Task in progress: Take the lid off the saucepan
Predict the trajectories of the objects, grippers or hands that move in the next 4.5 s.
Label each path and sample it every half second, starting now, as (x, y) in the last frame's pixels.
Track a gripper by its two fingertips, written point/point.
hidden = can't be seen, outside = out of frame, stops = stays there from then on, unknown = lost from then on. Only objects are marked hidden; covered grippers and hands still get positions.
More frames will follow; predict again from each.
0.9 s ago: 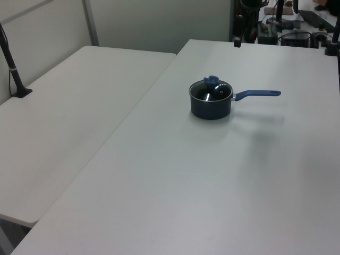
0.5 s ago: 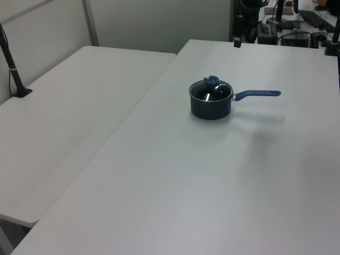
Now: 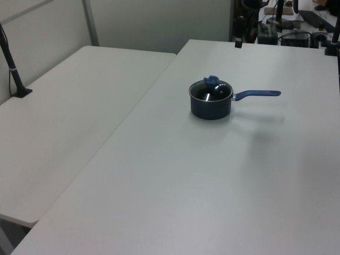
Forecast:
glass lid with blue knob: (211, 90) (211, 90) (211, 90) (210, 90) (210, 88) (220, 82) (256, 105) (269, 122) (265, 128) (265, 129)
gripper: (246, 38)/(238, 48) (228, 58)/(226, 70) (215, 74)/(208, 87) (212, 78)/(206, 87) (212, 77)/(206, 86) (220, 69)/(216, 78) (250, 90)/(250, 102) (265, 112)/(266, 124) (264, 108)/(264, 124) (251, 72)/(245, 87)

